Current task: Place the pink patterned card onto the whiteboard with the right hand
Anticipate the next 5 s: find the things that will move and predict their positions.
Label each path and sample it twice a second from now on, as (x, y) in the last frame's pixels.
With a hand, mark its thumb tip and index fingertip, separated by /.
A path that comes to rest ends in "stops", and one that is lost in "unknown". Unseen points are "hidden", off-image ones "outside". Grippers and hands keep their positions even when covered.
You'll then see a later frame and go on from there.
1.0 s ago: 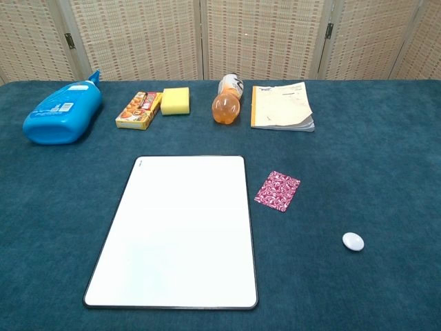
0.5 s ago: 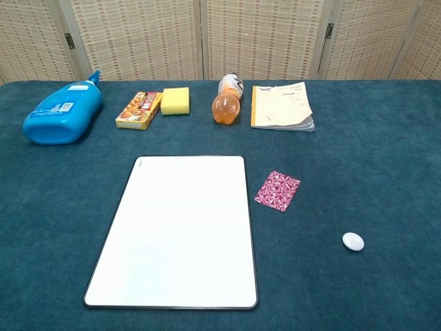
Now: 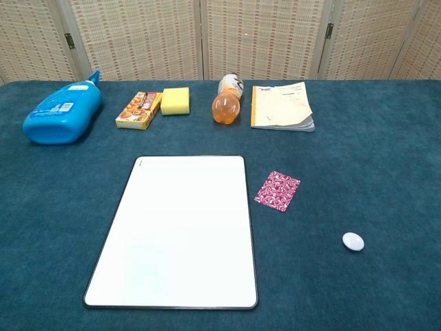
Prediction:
pink patterned card: (278, 191) (278, 191) (278, 191) (278, 191) (277, 190) (275, 188) (278, 186) (280, 179) (232, 192) (212, 205) (203, 210)
five-fingered robot hand: outside (381, 175)/(347, 141) (335, 185)/(305, 158) (305, 195)/(273, 170) (291, 199)/(264, 177) (290, 196)/(263, 176) (293, 194)/(267, 174) (296, 187)/(270, 166) (251, 200)/(221, 177) (244, 196)/(204, 160) (305, 204)/(265, 172)

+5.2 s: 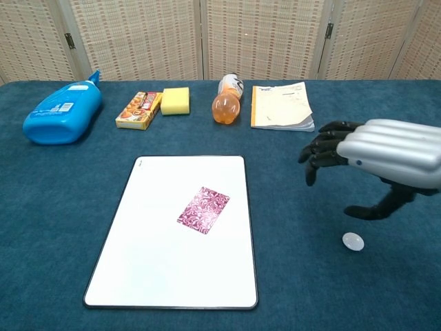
white round magnet: (353, 241) (353, 241) (354, 241) (356, 244) (353, 243) (305, 223) (248, 206) (213, 202) (209, 207) stops
five-fingered robot hand: (347, 210)/(310, 183) (384, 246)/(350, 221) (376, 255)/(346, 232) (370, 254)/(344, 234) (364, 253)/(342, 235) (315, 232)/(296, 217) (257, 214)/(240, 200) (221, 208)/(202, 193) (250, 190)/(220, 165) (296, 161)/(264, 131) outside

